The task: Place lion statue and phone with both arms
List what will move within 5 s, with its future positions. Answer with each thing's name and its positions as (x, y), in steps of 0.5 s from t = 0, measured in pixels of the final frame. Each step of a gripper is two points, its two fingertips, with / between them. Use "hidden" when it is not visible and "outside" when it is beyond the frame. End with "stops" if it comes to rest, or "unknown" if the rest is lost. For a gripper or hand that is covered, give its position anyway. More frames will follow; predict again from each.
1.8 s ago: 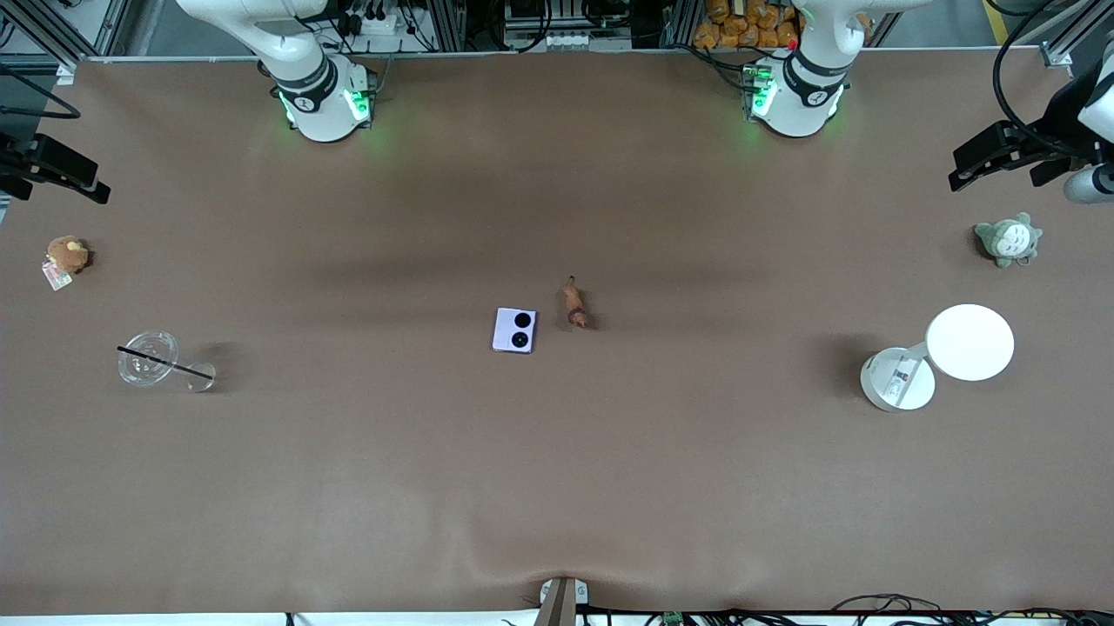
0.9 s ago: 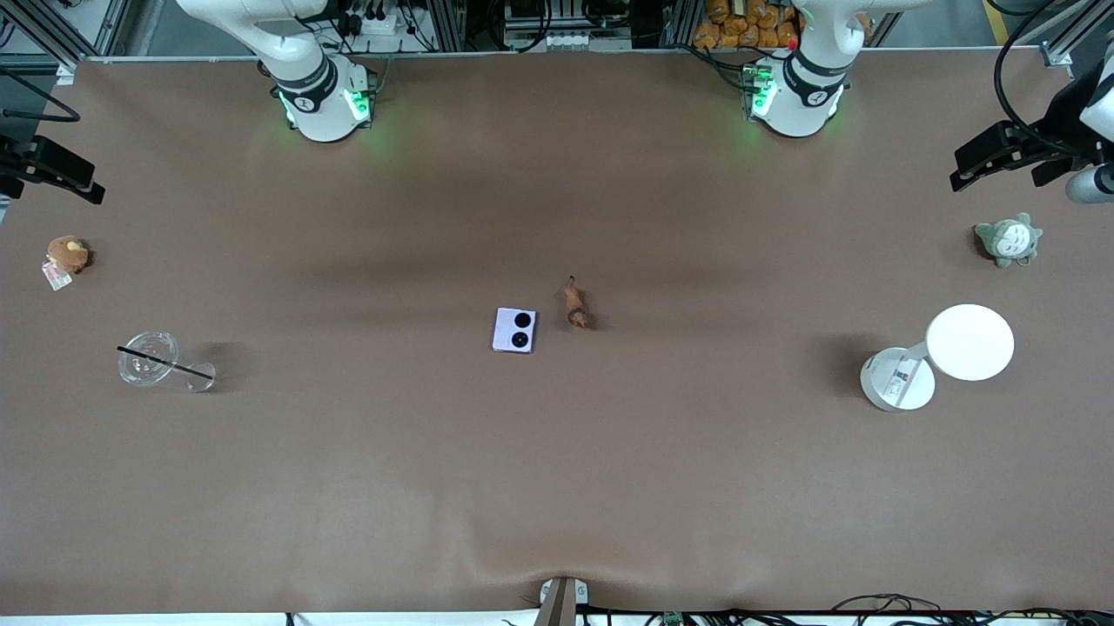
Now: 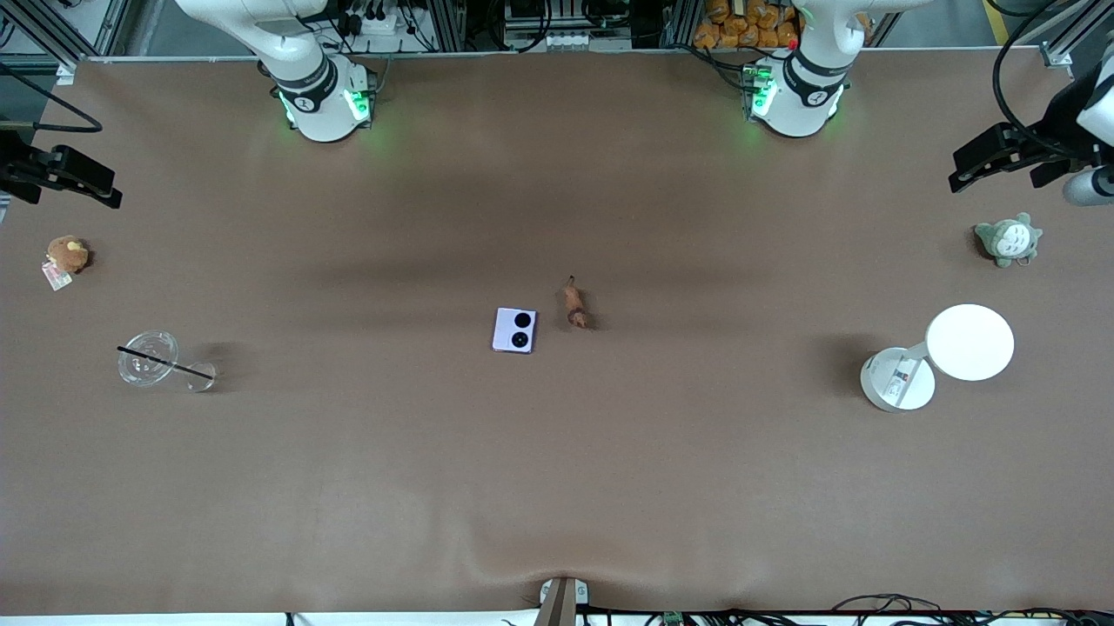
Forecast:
robot's left gripper: (955, 190)/(1030, 184) (890, 208)/(962, 206) (764, 230)/(829, 223) (652, 264)/(709, 254) (573, 293)/(622, 276) (530, 304)/(572, 293) (540, 308)/(576, 300) (559, 310)/(588, 304) (569, 311)/(585, 307) (596, 328)/(613, 324) (682, 349)/(701, 346)
robot's right gripper: (43, 197)/(117, 201) (48, 191)/(122, 195) (59, 204)/(133, 206) (88, 230)/(157, 230) (152, 261)/(214, 259) (225, 271)/(273, 269) (324, 305)/(360, 318) (386, 318)/(425, 336) (398, 341)/(439, 348) (409, 342)/(454, 344) (450, 336)/(496, 338)

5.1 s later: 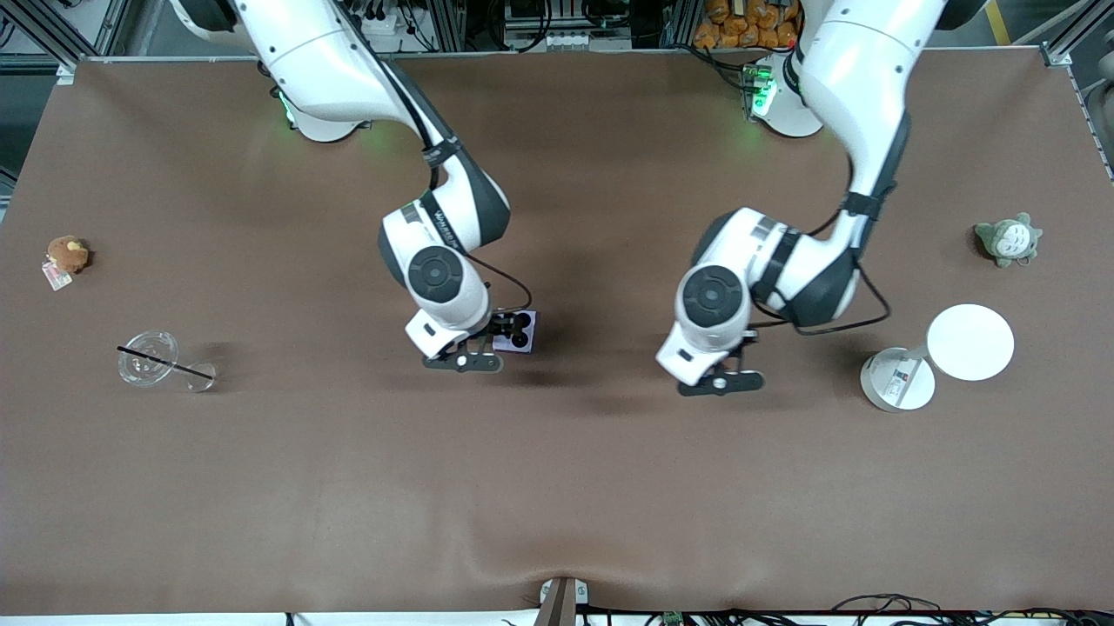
lavender folded phone: (513, 330) (513, 330) (513, 330) (513, 330) (513, 330) (496, 337) (392, 371) (296, 372) (270, 376) stops
robot's left gripper: (703, 350)/(722, 348) (763, 361)/(782, 360) (786, 370)/(805, 370) (807, 379)/(826, 380) (822, 381)/(841, 384) (828, 381)/(847, 384) (835, 381)/(854, 384) (831, 380)/(865, 385) (816, 377)/(868, 385) (815, 360)/(871, 369) (811, 335)/(869, 342)
robot's right gripper: (460, 332)/(506, 334) (474, 341)/(519, 345) (489, 336)/(532, 338) (494, 337)/(537, 340) (491, 338)/(535, 339) (488, 342)/(526, 343) (363, 379)/(404, 386) (272, 379)/(313, 380) (244, 391)/(282, 389) stops

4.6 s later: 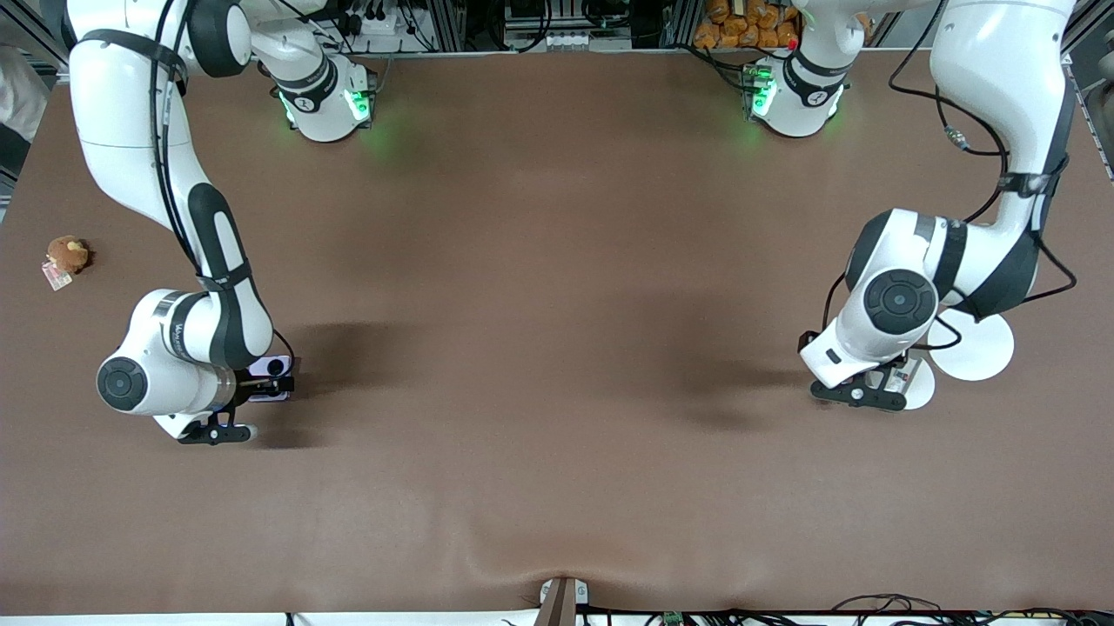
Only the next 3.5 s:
robot's left gripper: (816, 356)/(872, 364) (813, 328)/(873, 334) (828, 286)/(896, 289) (884, 251)/(963, 250) (928, 219)/(1006, 214) (932, 197)/(1014, 193) (941, 159)/(1019, 152) (952, 155)/(1030, 147)
robot's right gripper: (250, 388)/(288, 386) (245, 386)/(288, 384) (206, 407)/(255, 403) (98, 334)/(163, 325) (43, 224)/(114, 216) (30, 207)/(103, 202) (24, 204)/(99, 199) (34, 184)/(105, 188)

